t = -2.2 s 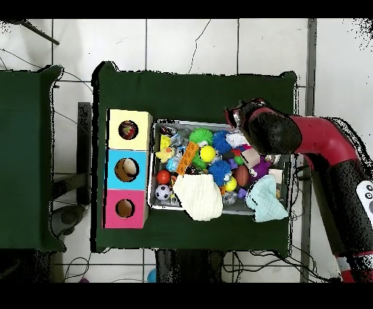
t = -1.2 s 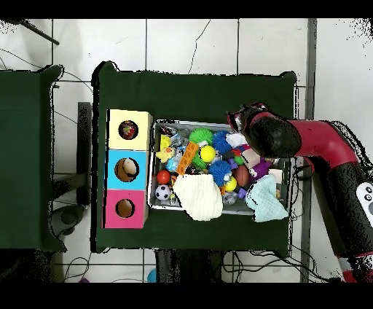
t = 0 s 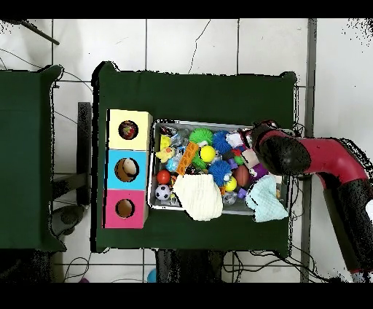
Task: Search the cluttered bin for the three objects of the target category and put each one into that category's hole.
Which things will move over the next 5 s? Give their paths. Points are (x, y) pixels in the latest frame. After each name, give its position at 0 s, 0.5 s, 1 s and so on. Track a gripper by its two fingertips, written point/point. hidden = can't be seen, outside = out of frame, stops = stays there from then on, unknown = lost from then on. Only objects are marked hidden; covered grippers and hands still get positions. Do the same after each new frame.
gripper: (243, 127)/(254, 121) (236, 135)/(246, 128) (235, 137)/(244, 130) (233, 137)/(242, 131) (224, 140)/(233, 133) (221, 143)/(230, 136) (224, 139)/(234, 133) (229, 137)/(238, 131) (235, 134)/(244, 127) (244, 129)/(244, 129) (250, 126)/(250, 126)

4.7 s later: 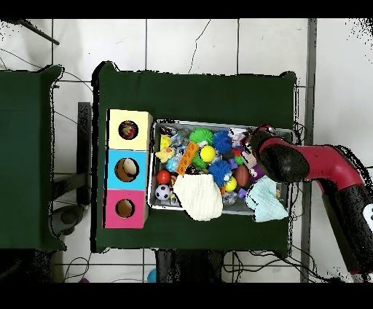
white patterned cloth: (244, 138) (244, 135) (228, 130) (194, 142) (181, 150) (177, 152) (155, 156) (137, 160) (132, 163) (138, 165) (134, 170)
gripper: (246, 128)/(246, 128) (252, 125)/(252, 125) (234, 124)/(234, 124) (200, 138)/(200, 138) (186, 154)/(186, 154) (180, 155)/(180, 155) (159, 156)/(159, 156) (133, 164)/(133, 164) (133, 167)/(133, 167) (138, 167)/(138, 167) (124, 174)/(124, 174)

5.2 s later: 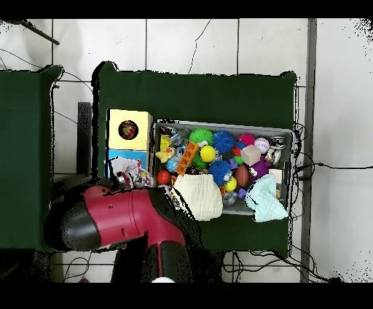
white patterned cloth: (131, 172) (126, 170) (118, 164) (116, 155) (110, 145) (106, 137) (108, 131) (115, 129) (125, 123) (128, 117) (120, 106)
gripper: (119, 175)/(119, 175) (113, 173)/(113, 173) (113, 167)/(113, 167) (109, 161)/(109, 161) (106, 150)/(106, 150) (104, 142)/(104, 142) (104, 137)/(104, 137) (111, 135)/(111, 135) (123, 128)/(123, 128) (127, 122)/(127, 122) (117, 111)/(117, 111)

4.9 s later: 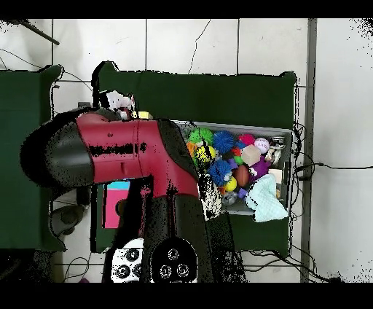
white patterned cloth: (121, 107) (115, 103) (117, 100) (128, 97) (129, 94) (128, 91) (129, 93) (128, 97) (124, 103) (115, 108) (117, 111)
gripper: (116, 111)/(116, 111) (106, 107)/(106, 107) (116, 104)/(116, 104) (128, 100)/(128, 100) (128, 96)/(128, 96) (127, 93)/(127, 93) (129, 94)/(129, 94) (131, 100)/(131, 100) (122, 105)/(122, 105) (110, 110)/(110, 110) (114, 113)/(114, 113)

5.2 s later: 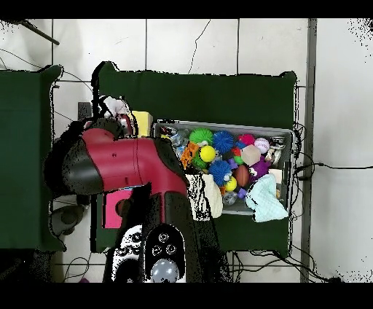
white patterned cloth: (119, 113) (123, 113) (122, 116) (122, 120) (125, 124) (126, 125) (125, 129) stops
gripper: (118, 113)/(118, 113) (127, 112)/(127, 112) (126, 115)/(126, 115) (127, 114)/(127, 114) (133, 119)/(133, 119) (136, 122)/(136, 122) (132, 126)/(132, 126) (125, 126)/(125, 126) (120, 124)/(120, 124) (120, 124)/(120, 124) (124, 125)/(124, 125)

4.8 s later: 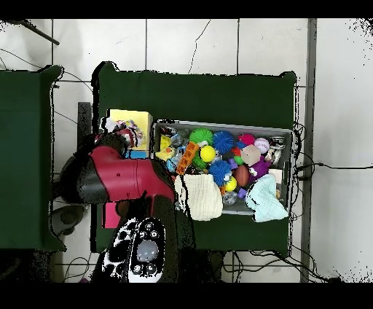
gripper: (123, 124)/(123, 124) (129, 127)/(129, 127) (138, 129)/(138, 129) (138, 129)/(138, 129) (128, 125)/(128, 125) (126, 123)/(126, 123) (128, 124)/(128, 124) (134, 122)/(134, 122) stops

